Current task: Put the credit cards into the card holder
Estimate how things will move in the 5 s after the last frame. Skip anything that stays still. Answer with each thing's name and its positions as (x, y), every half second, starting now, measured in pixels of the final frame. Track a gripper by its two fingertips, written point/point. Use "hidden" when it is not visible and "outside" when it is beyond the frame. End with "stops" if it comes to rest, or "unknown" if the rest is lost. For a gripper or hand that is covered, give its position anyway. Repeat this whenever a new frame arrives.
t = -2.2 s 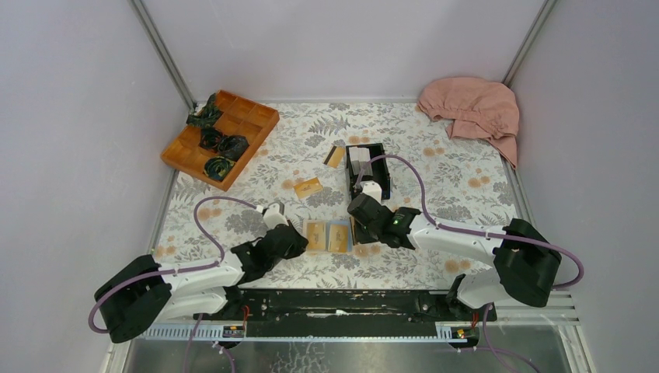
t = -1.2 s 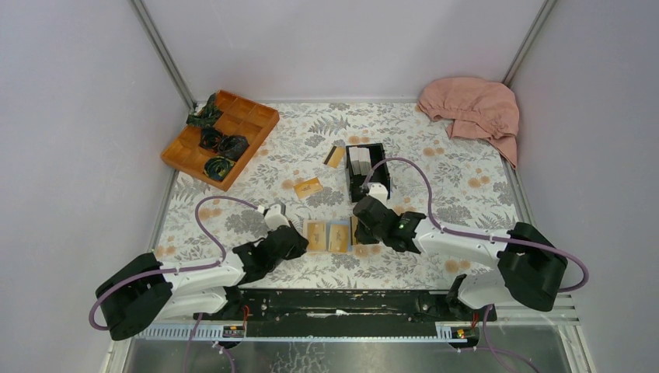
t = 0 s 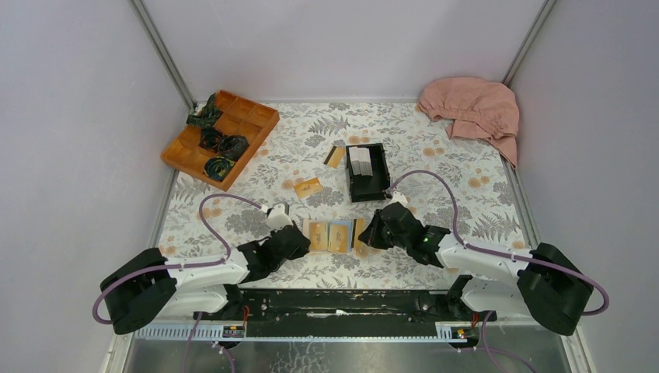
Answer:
gold credit card with black stripe: (361, 233) (360, 235) (360, 234) (359, 234) (358, 235) (355, 236) (353, 233) (351, 230) (343, 230) stops
robot's right gripper: (360, 237)/(360, 237) (360, 238)/(360, 238) (359, 237)/(359, 237) (359, 237)/(359, 237) (358, 238)/(358, 238) (355, 239)/(355, 239) (353, 239)/(353, 239) (350, 233)/(350, 233) (342, 233)/(342, 233) (339, 235)/(339, 235) (336, 235)/(336, 235)

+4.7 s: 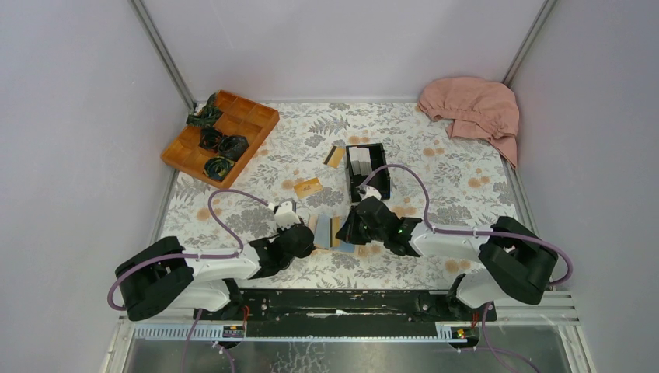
robot's left gripper: (313, 236)/(313, 236) (304, 240)/(304, 240) (298, 242)/(298, 242) stops

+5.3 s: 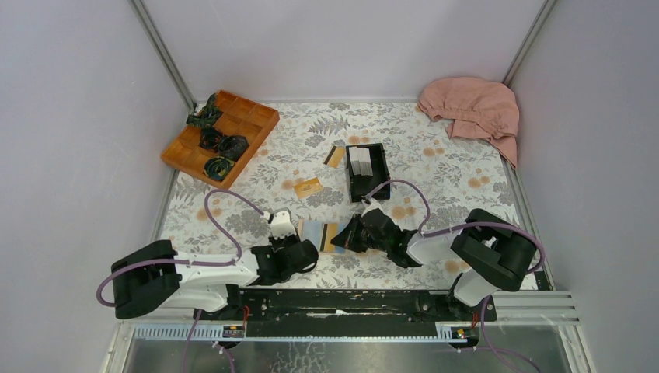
robot's right gripper: (332, 241)/(332, 241) (331, 241)/(331, 241) (331, 241)/(331, 241) (331, 241)/(331, 241) (331, 240)/(331, 240) (332, 240)/(332, 240) (332, 239)/(332, 239) (333, 238)/(333, 238) (327, 239)/(327, 239) (318, 240)/(324, 240) (324, 238)/(332, 238)

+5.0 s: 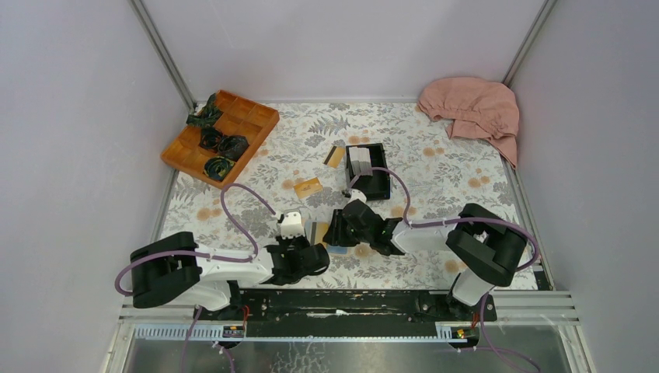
robot's left gripper: (302, 243)/(302, 243) (301, 243)/(301, 243) (301, 243)/(301, 243) (301, 243)/(301, 243) (293, 244)/(304, 243) (289, 250)/(304, 245) (293, 249)/(310, 241) (302, 244)/(319, 234) (303, 245)/(317, 236) (308, 248)/(322, 242) (313, 243)/(322, 240)

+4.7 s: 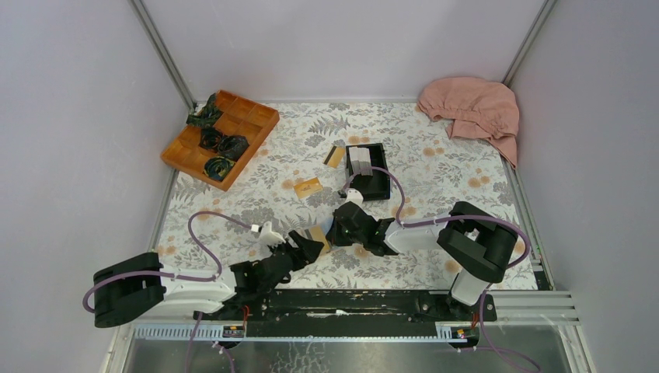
beige card holder with blue sleeves: (324, 235) (327, 234) (338, 232) (349, 235) hidden hidden hidden (355, 240) stops
robot's left gripper: (308, 248)/(322, 242) (318, 240)/(323, 239) (328, 236)/(329, 235) (333, 237)/(334, 237) (333, 237)/(334, 237) (341, 238)/(342, 239) (342, 239)/(343, 239) (340, 241)/(341, 241) (336, 246)/(351, 251) (341, 248)/(356, 253) (345, 251)/(360, 256)
robot's right gripper: (327, 237)/(327, 237) (328, 237)/(328, 237) (335, 236)/(336, 236) (341, 236)/(346, 235) (352, 237)/(359, 237) (362, 241)/(369, 241) (369, 244)/(373, 244) stops

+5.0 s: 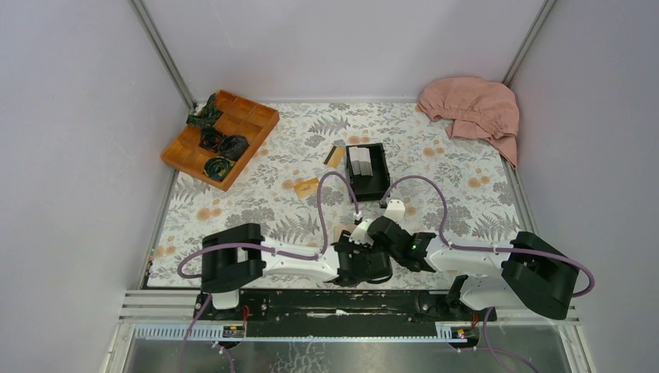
robot's left gripper: (345, 251)/(360, 256) (348, 252)/(364, 256) (345, 253)/(365, 258) (349, 251)/(371, 256) (350, 245)/(355, 245) (347, 250)/(350, 250) stops
robot's right gripper: (371, 242)/(373, 242) (366, 242)/(368, 242) (367, 243)/(369, 243) (366, 242)/(368, 242) (365, 242)/(367, 242) (365, 242)/(367, 242) (364, 242)/(366, 242) (366, 239)/(369, 239) (376, 238)/(383, 238) (381, 234)/(388, 236) (370, 238)/(376, 239)

